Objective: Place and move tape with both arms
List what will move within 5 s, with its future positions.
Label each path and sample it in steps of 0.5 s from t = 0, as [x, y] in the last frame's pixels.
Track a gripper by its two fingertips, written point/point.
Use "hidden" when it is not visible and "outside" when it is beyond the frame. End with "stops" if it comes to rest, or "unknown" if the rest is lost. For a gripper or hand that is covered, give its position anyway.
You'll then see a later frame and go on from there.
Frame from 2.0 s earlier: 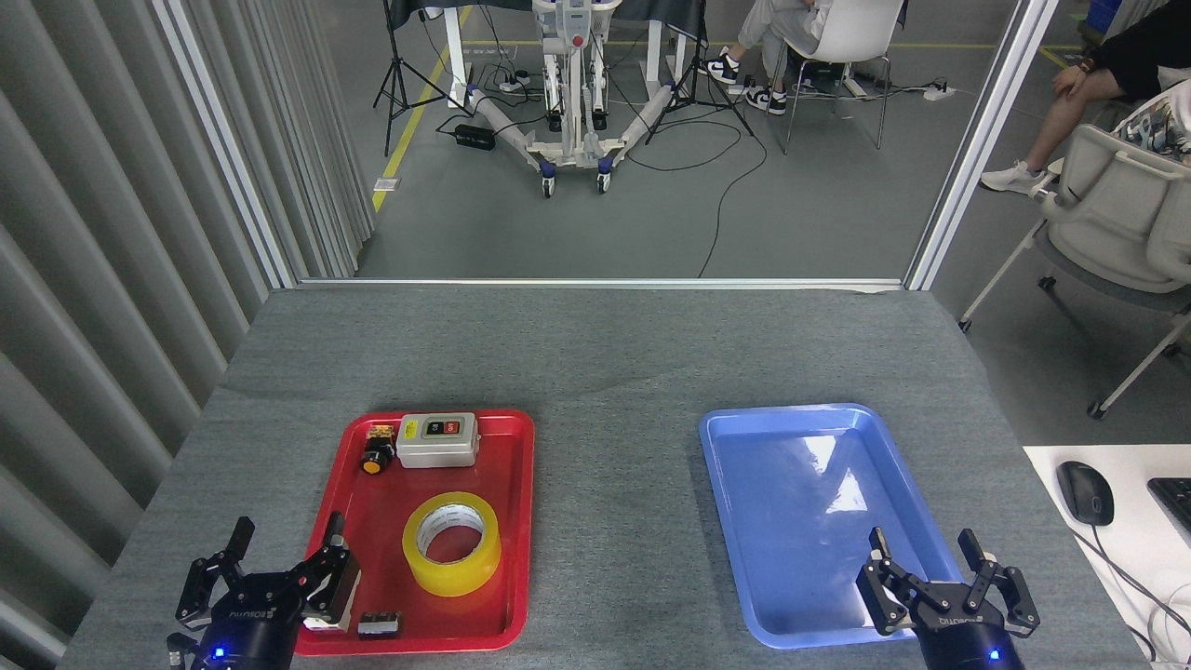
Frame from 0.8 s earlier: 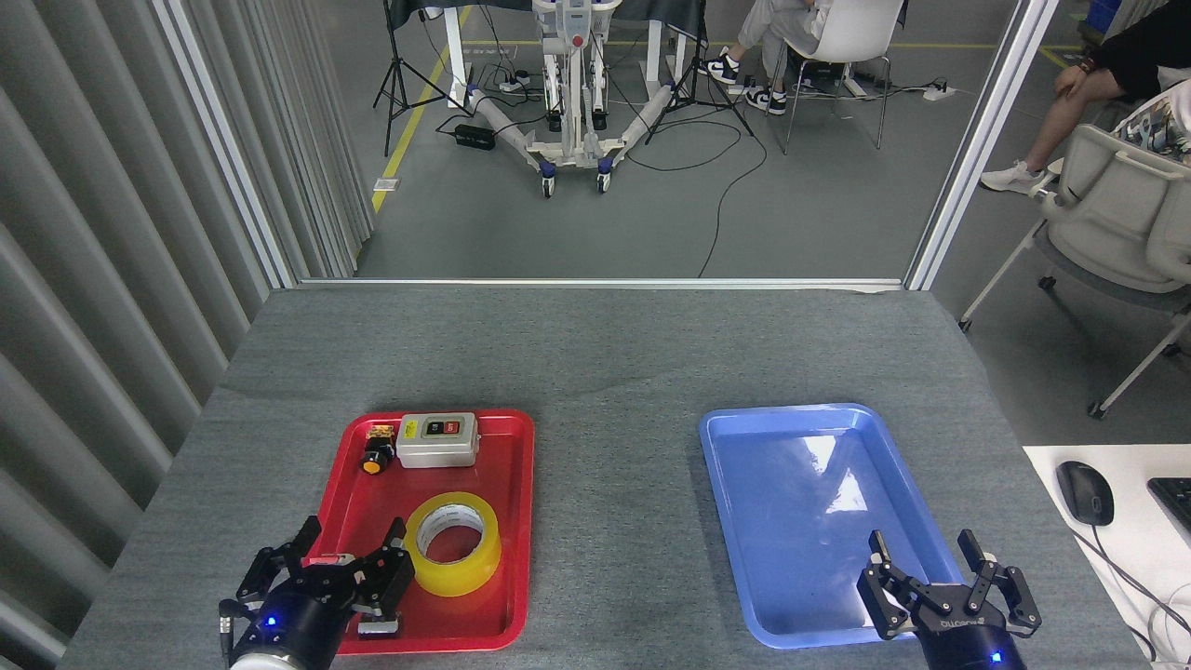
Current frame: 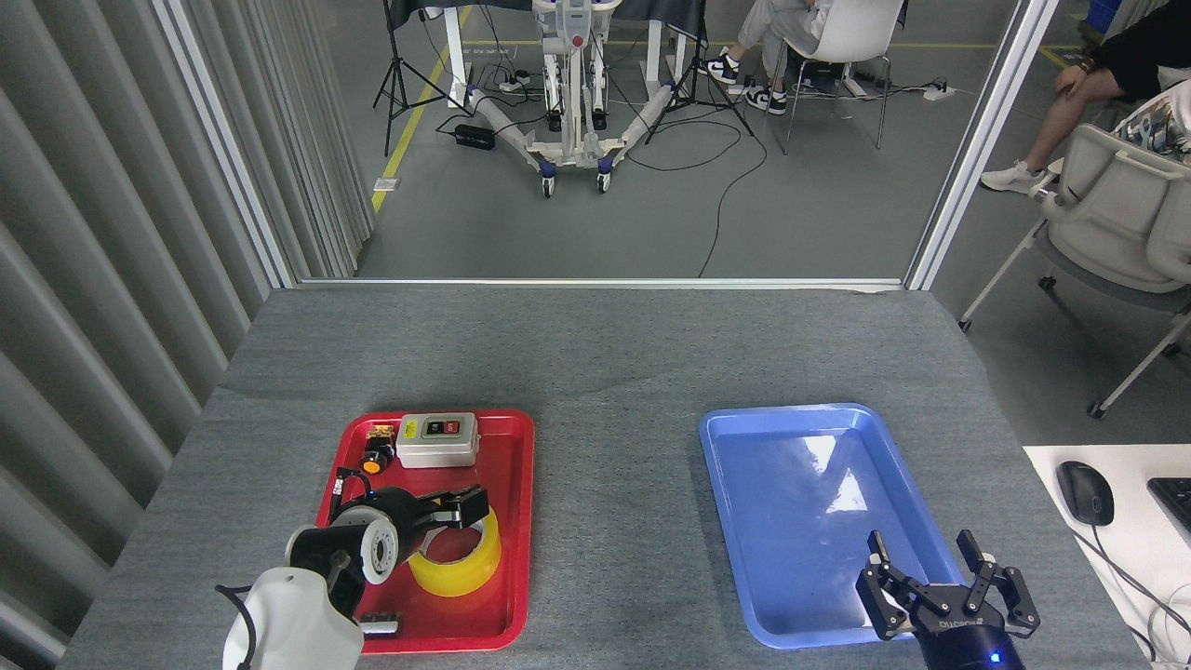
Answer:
yellow tape roll: [452, 543] [452, 543] [452, 543] [452, 543] [452, 543] [452, 543] [452, 543] [460, 545] [473, 545] [480, 544] [482, 551]
robot's left gripper: [401, 497]/[471, 488] [358, 496]/[431, 489] [346, 537]/[421, 535] [370, 540]/[443, 540] [371, 527]/[441, 527] [389, 539]/[459, 542] [393, 532]/[462, 539] [417, 530]/[462, 539] [433, 524]/[455, 528] [441, 526]/[443, 526] [448, 524]/[448, 524]
robot's right gripper: [958, 533]/[875, 535] [955, 534]/[872, 536] [948, 537]/[866, 537] [939, 537]/[857, 537] [929, 537]/[848, 537] [929, 537]/[848, 537] stops

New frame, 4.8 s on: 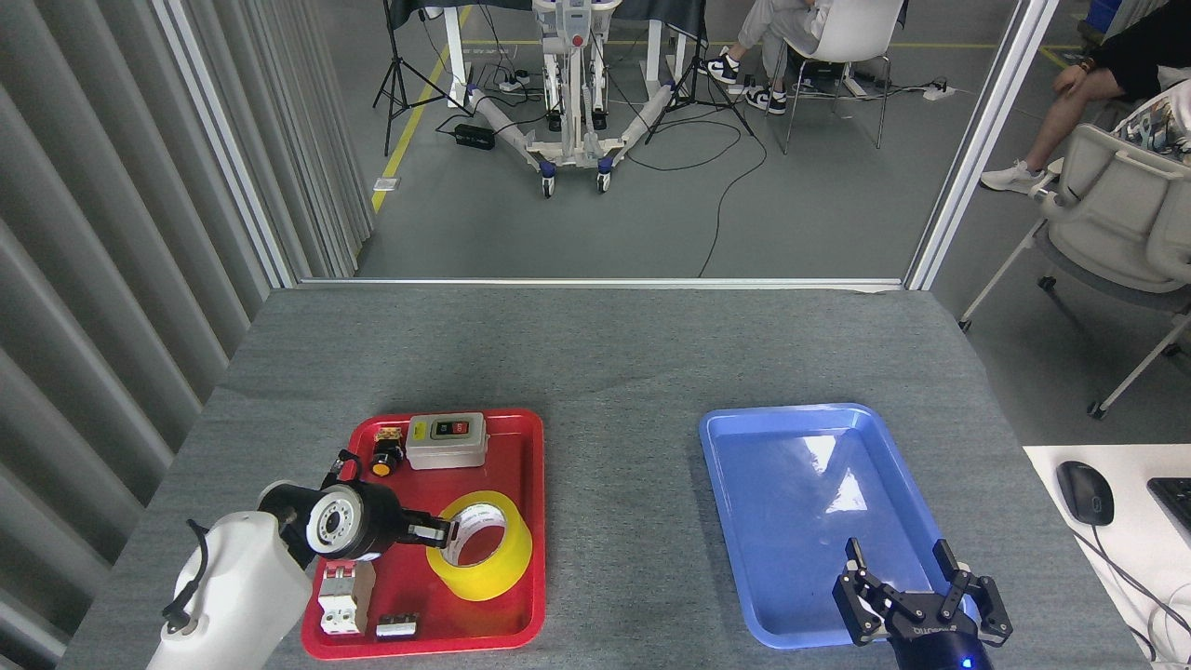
yellow tape roll: [478, 545] [487, 560] [519, 570] [597, 570] [685, 558] [726, 549] [729, 555] [729, 555] [728, 550] [724, 546] [713, 547]
robot's left gripper: [449, 525]/[449, 525] [455, 533]/[455, 533] [493, 536]/[493, 536] [555, 576]/[555, 576] [674, 535]/[674, 535] [696, 558]/[696, 558] [697, 554]/[697, 554] [696, 555]/[696, 555] [695, 552]/[695, 552] [688, 553]/[688, 553] [667, 543]/[667, 543]
robot's right gripper: [935, 541]/[853, 541] [942, 527]/[859, 536] [938, 515]/[853, 541] [910, 520]/[831, 561] [885, 527]/[820, 587] [881, 495]/[829, 573] [825, 495]/[773, 571] [796, 481]/[754, 535] [786, 486]/[756, 524] [767, 502]/[755, 517] [758, 513]/[755, 516]

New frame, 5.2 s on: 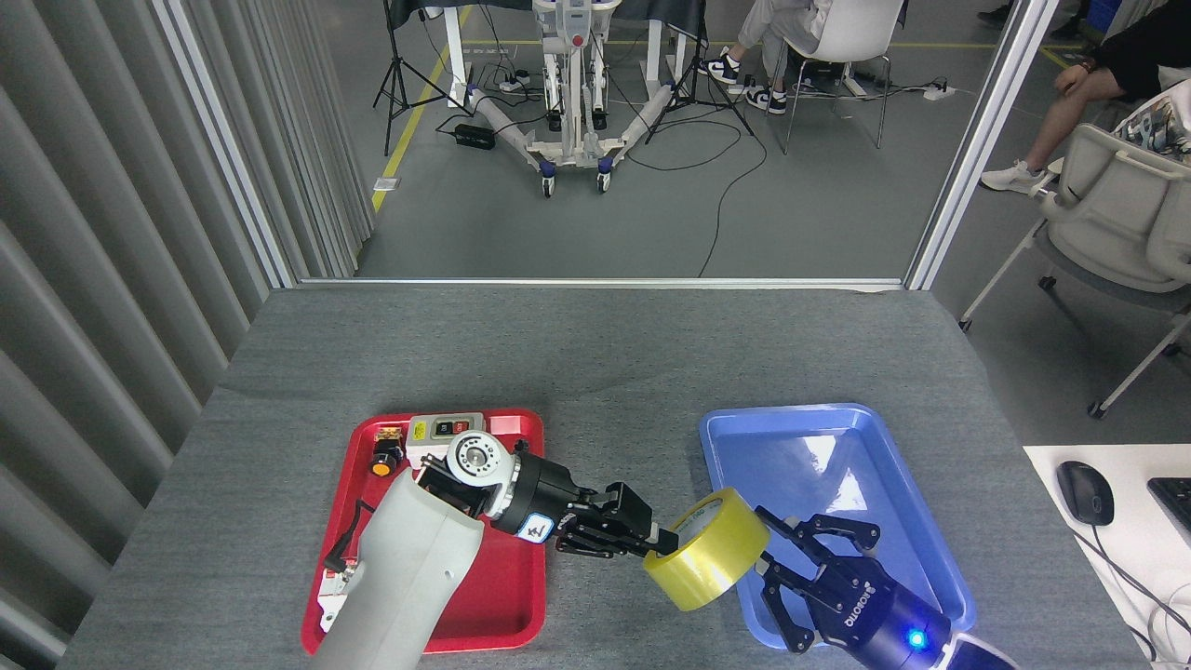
yellow tape roll: [705, 549] [724, 553] [728, 549] [758, 525] [831, 492] [858, 485] [839, 493] [832, 504] [820, 507] stops
robot's left gripper: [656, 544]/[656, 544] [630, 546]/[668, 523] [592, 482]/[628, 449] [450, 392]/[472, 349] [390, 390]/[410, 358] [348, 402]/[413, 403] [327, 439]/[398, 445] [314, 438]/[385, 439] [312, 435]/[384, 436] stops
robot's right gripper: [753, 521]/[753, 522] [757, 516]/[757, 516] [758, 515]/[758, 515] [808, 479]/[808, 479] [881, 480]/[881, 480] [896, 477]/[896, 477] [872, 490]/[872, 490] [865, 503]/[863, 503] [889, 504]/[827, 497] [875, 479]/[814, 476] [918, 356]/[850, 362]

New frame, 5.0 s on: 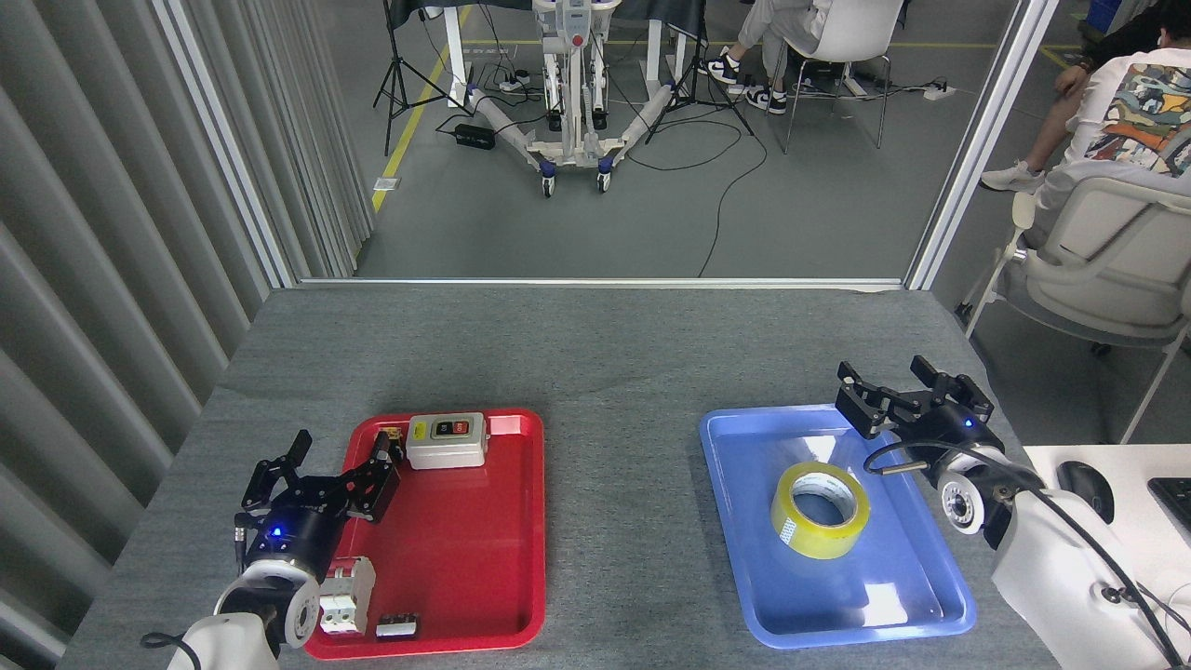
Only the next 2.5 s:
robot's left gripper: [309, 428]/[381, 429] [300, 427]/[373, 426] [294, 428]/[366, 427] [282, 432]/[355, 429] stops
robot's right gripper: [916, 357]/[849, 364] [966, 389]/[890, 391] [992, 479]/[912, 479] [998, 490]/[916, 488] [989, 482]/[907, 481] [980, 446]/[900, 444]

